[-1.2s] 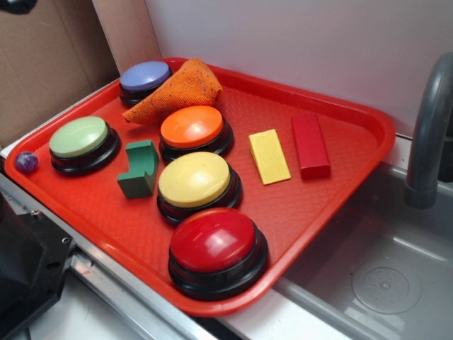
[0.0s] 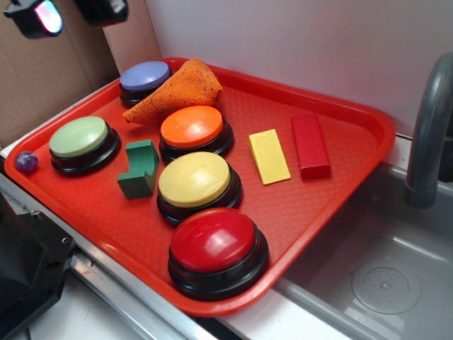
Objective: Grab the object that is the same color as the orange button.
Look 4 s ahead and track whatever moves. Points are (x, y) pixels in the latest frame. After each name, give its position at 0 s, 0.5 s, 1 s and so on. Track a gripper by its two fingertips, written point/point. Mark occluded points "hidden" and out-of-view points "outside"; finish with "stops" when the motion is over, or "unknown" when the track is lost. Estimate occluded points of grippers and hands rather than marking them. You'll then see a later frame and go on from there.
orange cloth: (178, 93) (178, 93) (178, 93) (181, 97) (185, 103) (183, 103) (173, 95) (153, 78) (122, 78)
robot's right gripper: (66, 39)/(117, 27) (123, 57)/(172, 39) (148, 83)/(194, 66) (163, 104)/(206, 89) (171, 106)/(201, 96) (177, 103)/(191, 98) (170, 99)/(182, 96) (154, 59)/(167, 57) (123, 60)/(135, 60)

